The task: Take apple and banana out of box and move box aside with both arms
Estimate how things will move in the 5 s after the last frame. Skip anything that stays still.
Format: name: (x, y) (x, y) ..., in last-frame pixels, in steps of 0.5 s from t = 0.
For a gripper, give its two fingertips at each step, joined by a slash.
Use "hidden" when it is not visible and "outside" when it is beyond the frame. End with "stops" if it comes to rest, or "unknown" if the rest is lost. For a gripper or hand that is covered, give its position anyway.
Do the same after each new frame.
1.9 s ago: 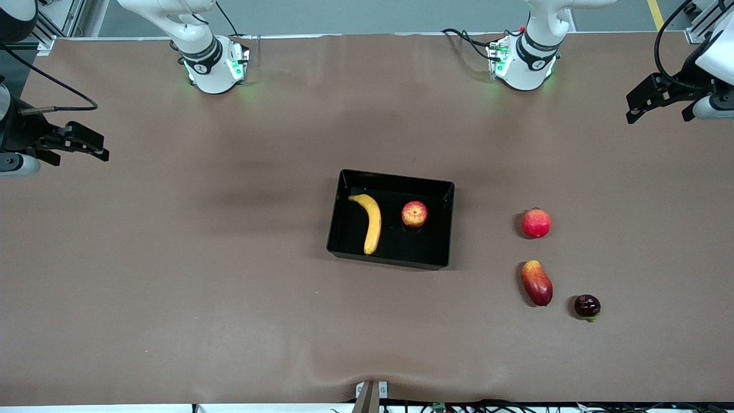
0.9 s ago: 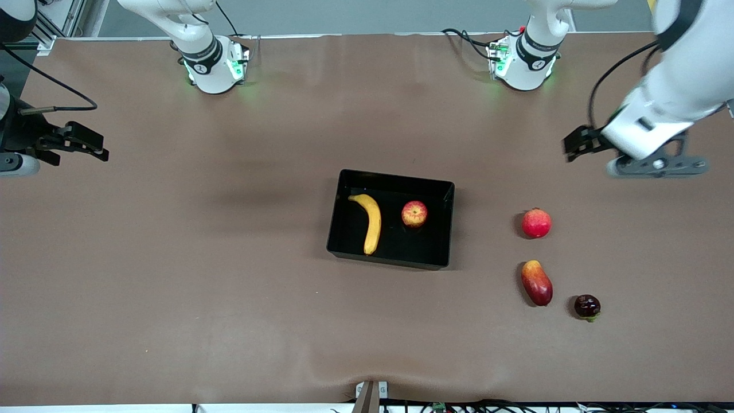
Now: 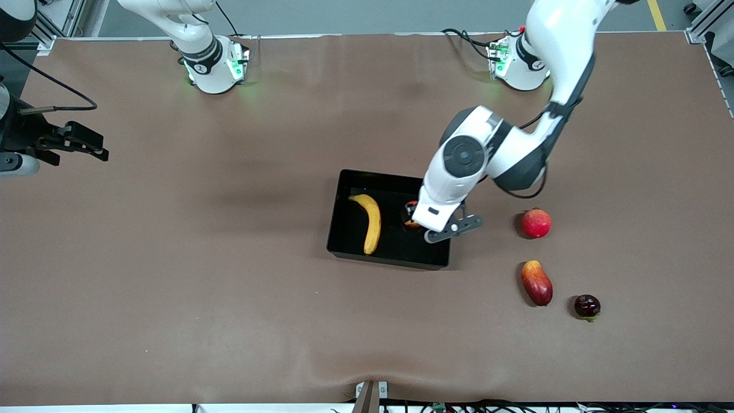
red-yellow apple: (414, 213) hidden hidden hidden (521, 236) (569, 235) (576, 238) stops
robot's left gripper: (412, 218)/(444, 208) (401, 222)/(429, 212) (401, 217)/(426, 209) (405, 225)/(428, 216) (489, 237)/(518, 229) (565, 236)/(592, 229) (567, 241)/(591, 235) (565, 239)/(590, 232) (553, 228)/(588, 221) (439, 211)/(474, 208) (384, 215)/(415, 217)
robot's right gripper: (60, 161)/(105, 157) (60, 161)/(105, 157) (61, 161)/(106, 157) (61, 161)/(106, 157) (62, 161)/(107, 156) (62, 161)/(107, 156) (63, 161)/(108, 157) (72, 165)/(117, 160) (73, 166)/(117, 161) (88, 183)/(129, 181) (116, 192)/(155, 199)

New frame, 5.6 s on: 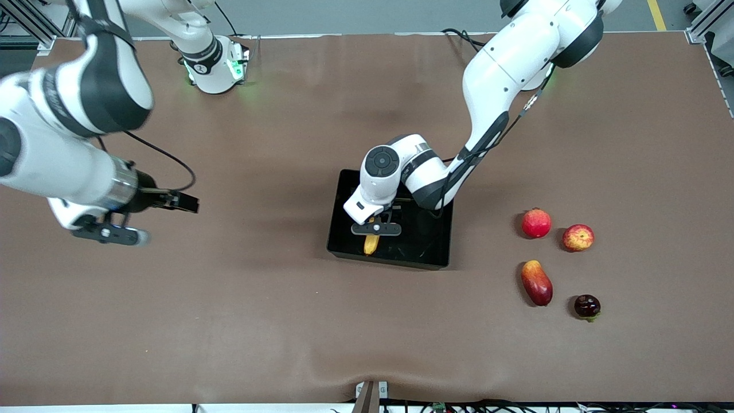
yellow banana: (370, 221) (370, 228) (379, 237) (448, 254) (525, 256) (560, 243) (595, 229) (627, 217) (632, 216) (633, 219) (624, 232)
black box: (391, 219) (392, 223) (393, 227) (393, 227) (393, 227) (393, 227) (393, 227) (391, 228) (368, 237) (333, 243) (261, 243)
robot's left gripper: (358, 219)/(387, 220) (364, 220)/(375, 221) (371, 235)/(385, 234) (443, 254)/(458, 252) (519, 258)/(535, 254) (563, 247)/(579, 243) (604, 224)/(620, 220) (619, 216)/(634, 214) (619, 212)/(634, 211) (628, 218)/(641, 219) (615, 233)/(627, 235)
robot's right gripper: (159, 203)/(196, 208) (201, 218)/(235, 221) (241, 233)/(274, 234) (259, 233)/(292, 232) (302, 238)/(334, 232) (316, 237)/(347, 231) (321, 235)/(348, 233) (332, 237)/(336, 237) (323, 245)/(324, 245) (273, 246)/(274, 246) (183, 250)/(184, 250)

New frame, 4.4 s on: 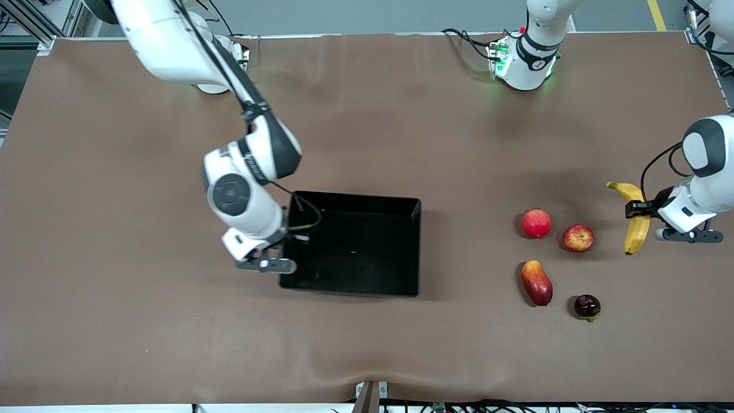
yellow banana: (635, 216) (626, 228) (617, 241) (612, 247) stops
black box: (351, 243) (279, 243) (208, 242) (161, 245) (149, 251) (139, 252) stops
robot's left gripper: (628, 216)/(641, 216) (616, 229)/(628, 231) (610, 245)/(623, 248) (606, 251)/(635, 257) (600, 224)/(640, 224) (631, 193)/(681, 188) (634, 171)/(687, 167) (623, 153)/(678, 146) (625, 137)/(678, 129) (619, 127)/(672, 120) (617, 127)/(669, 120)
robot's right gripper: (292, 247)/(293, 247) (205, 248)/(206, 247) (139, 254)/(141, 253) (110, 257)/(111, 257) (101, 255)/(102, 255) (95, 250)/(96, 250) (94, 249)/(100, 250) (72, 258)/(99, 259) (73, 258)/(107, 256) (89, 230)/(129, 227) (68, 198)/(111, 197)

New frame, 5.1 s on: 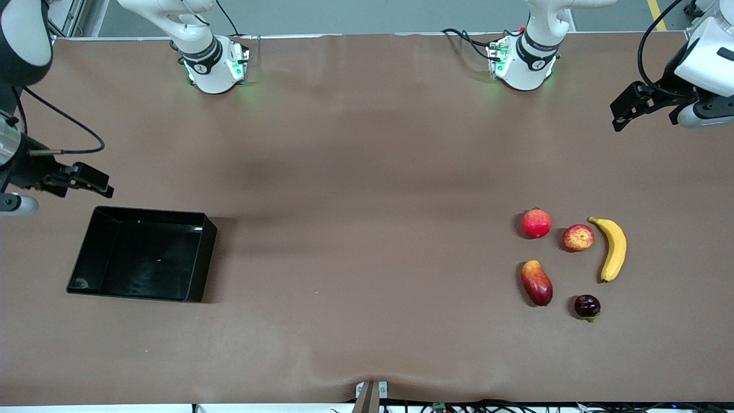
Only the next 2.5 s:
robot's right gripper: (67, 192)/(110, 193) (55, 168)/(98, 171) (49, 163)/(92, 164) (39, 152)/(84, 153) (43, 150)/(88, 151) (48, 150)/(93, 150)

